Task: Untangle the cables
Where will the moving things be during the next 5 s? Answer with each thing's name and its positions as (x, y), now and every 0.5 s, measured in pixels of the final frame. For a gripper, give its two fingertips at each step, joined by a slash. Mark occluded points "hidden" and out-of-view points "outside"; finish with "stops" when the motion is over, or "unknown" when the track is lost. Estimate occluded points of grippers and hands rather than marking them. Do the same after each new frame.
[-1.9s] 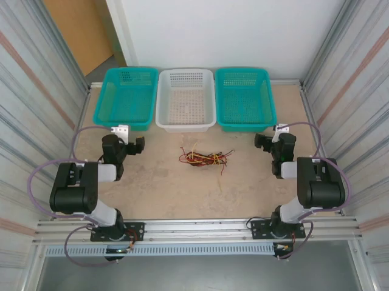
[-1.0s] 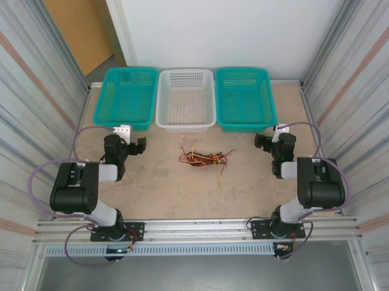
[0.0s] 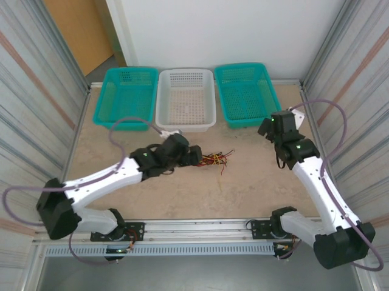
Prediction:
yellow cable: (207, 159) (207, 159) (208, 159) (208, 159) (207, 149) (196, 131) (186, 119) (181, 119) (177, 118) stops
yellow cable: (202, 159) (202, 159) (204, 159) (205, 159) (202, 147) (191, 129) (182, 119) (177, 118) (173, 119) stops
black cable: (205, 159) (205, 159) (206, 159) (208, 159) (205, 148) (194, 129) (184, 118) (180, 118) (176, 118) stops
tangle of red and black cables: (205, 159) (205, 159) (206, 159) (208, 159) (203, 147) (191, 129) (181, 119) (177, 119) (173, 119) stops
robot's left gripper: (176, 156)/(197, 153) (193, 169)/(209, 157) (192, 160)/(205, 145) (194, 161)/(204, 149) (202, 153)/(204, 152) (174, 114)/(175, 112) (167, 119)/(168, 116) (161, 116)/(161, 113) (158, 117)/(159, 114) (155, 119)/(155, 117) (157, 120)/(157, 117)
robot's right gripper: (269, 125)/(291, 135) (248, 118)/(269, 123) (215, 115)/(232, 119) (203, 111)/(219, 115) (221, 114)/(243, 114) (215, 158)/(232, 150) (204, 144)/(218, 139) (191, 153)/(202, 145) (187, 131)/(199, 124) (189, 143)/(198, 137) (197, 141)/(205, 137)

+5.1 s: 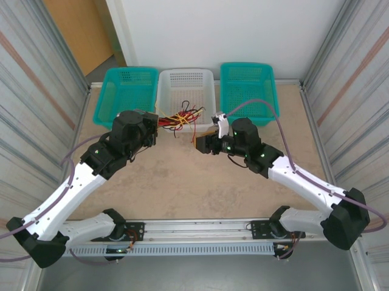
yellow cable: (177, 119) (180, 120) (188, 117) (197, 114) (196, 114) (190, 115) (211, 119) (239, 125) (249, 124) (235, 139) (233, 128)
yellow cable: (173, 118) (174, 118) (179, 120) (184, 122) (184, 117) (181, 107) (165, 116) (146, 129) (143, 143) (181, 167) (178, 170)
black cable: (176, 118) (177, 117) (182, 119) (188, 121) (188, 116) (185, 107) (170, 113) (151, 122) (149, 135) (188, 165) (191, 170)
tangle of red and black cables: (173, 119) (174, 118) (179, 118) (185, 119) (185, 114) (182, 105) (166, 112) (148, 121) (145, 135) (186, 165) (190, 172)
robot's left gripper: (158, 120)/(158, 118) (159, 119)/(159, 116) (162, 111)/(163, 109) (174, 111)/(175, 110) (181, 87)/(180, 87) (169, 84)/(169, 85) (170, 103)/(171, 103) (154, 114)/(155, 114) (128, 123)/(128, 122) (174, 157)/(182, 151) (153, 127)/(165, 120)
robot's right gripper: (194, 139)/(201, 136) (191, 143)/(191, 143) (163, 152)/(163, 152) (227, 82)/(227, 82) (198, 144)/(198, 144) (172, 154)/(172, 154) (236, 81)/(236, 81) (260, 96)/(260, 96) (289, 101)/(289, 101) (253, 114)/(253, 114) (253, 101)/(253, 101)

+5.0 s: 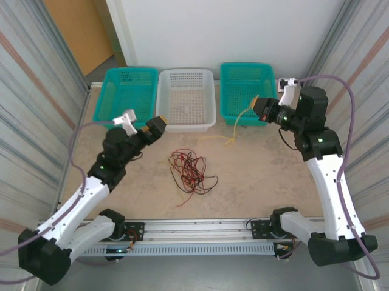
yellow cable: (233, 128) (231, 126) (230, 125) (182, 99) (135, 73) (110, 67) (131, 113) (128, 110) stops
robot's left gripper: (153, 127)/(165, 120) (205, 135)/(216, 151) (224, 136)/(234, 151) (227, 135)/(227, 136) (159, 108)/(160, 109) (123, 82)/(124, 82) (121, 92)/(136, 88) (136, 118)/(144, 117) (158, 170)/(163, 168) (162, 160)/(166, 157) (164, 161)/(166, 159)
robot's right gripper: (253, 101)/(253, 101) (248, 96)/(248, 96) (248, 98)/(248, 98) (247, 99)/(247, 99) (261, 97)/(265, 99) (228, 123)/(240, 125) (208, 154)/(224, 153) (196, 162)/(205, 161) (182, 167)/(191, 165) stops

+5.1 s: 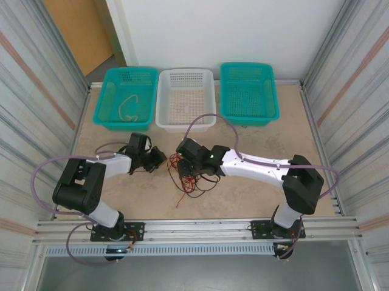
yellow cable: (178, 172) (186, 146) (191, 146) (196, 141) (199, 139) (204, 135) (216, 127) (232, 121) (223, 120) (213, 125) (208, 122)
black cable: (192, 172) (190, 161) (194, 165) (195, 164) (197, 163) (201, 162) (205, 159) (205, 165) stops
tangle of red and black cables: (190, 173) (191, 164) (201, 168) (205, 169) (207, 168) (210, 167) (212, 167) (213, 170) (210, 172) stops
robot's left gripper: (166, 160)/(167, 159) (183, 122)/(183, 122) (189, 126)/(190, 126) (188, 117)/(188, 118) (184, 142)/(196, 152) (196, 146)/(208, 164) (198, 146)/(198, 147) (188, 168)/(188, 169) (167, 146)/(188, 159) (198, 135)/(209, 147) (205, 144)/(206, 144)
robot's right gripper: (182, 168)/(189, 166) (188, 149)/(200, 147) (203, 133)/(219, 131) (200, 129)/(203, 128) (206, 119)/(206, 119) (213, 116)/(213, 116) (227, 115)/(227, 115) (250, 103)/(250, 103) (242, 99)/(242, 99) (229, 101)/(229, 101) (236, 100)/(236, 100)

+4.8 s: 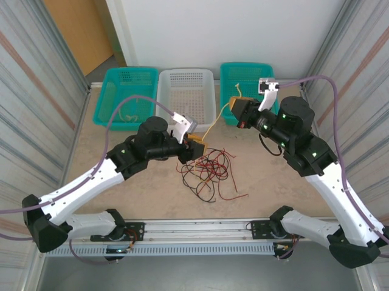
yellow cable: (212, 127) (202, 114) (157, 75) (148, 81) (151, 100) stops
robot's left gripper: (203, 142)/(208, 147) (195, 132)/(195, 132) (143, 75)/(143, 75) (127, 77)/(127, 76) (116, 90)/(130, 84) (138, 118)/(148, 113) (140, 118)/(150, 114) (148, 78)/(157, 77) (149, 92)/(157, 91) (149, 91)/(155, 90) (153, 89)/(154, 89)
robot's right gripper: (233, 99)/(233, 99) (234, 104)/(243, 103) (241, 123)/(254, 124) (240, 139)/(250, 141) (235, 141)/(245, 143) (218, 153)/(230, 153) (202, 159)/(213, 158) (203, 156)/(213, 156) (204, 154)/(214, 154) stops

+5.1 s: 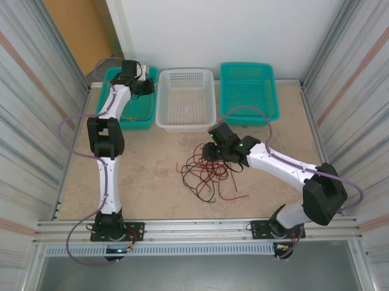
yellow cable: (150, 99) (138, 94) (134, 91) (148, 89) stops
black cable: (205, 166) (205, 166) (205, 166) (205, 166) (206, 160) (207, 127) (224, 96) (247, 74) (249, 110) stops
robot's left gripper: (153, 89)/(153, 88) (129, 82)/(130, 82) (116, 94)/(121, 92) (102, 88)/(115, 80) (138, 109)/(151, 104) (197, 133)/(209, 146) (203, 123)/(215, 134) (179, 152)/(192, 159) (168, 168)/(183, 173) (171, 181)/(180, 182) (182, 161)/(182, 162)
robot's right gripper: (206, 152)/(215, 153) (204, 154)/(212, 154) (207, 154)/(216, 154) (200, 163)/(210, 162) (203, 153)/(204, 153) (211, 105)/(211, 105) (224, 66)/(224, 66) (258, 39)/(258, 39) (247, 82)/(260, 86) (216, 147)/(230, 145) (208, 167)/(221, 164)

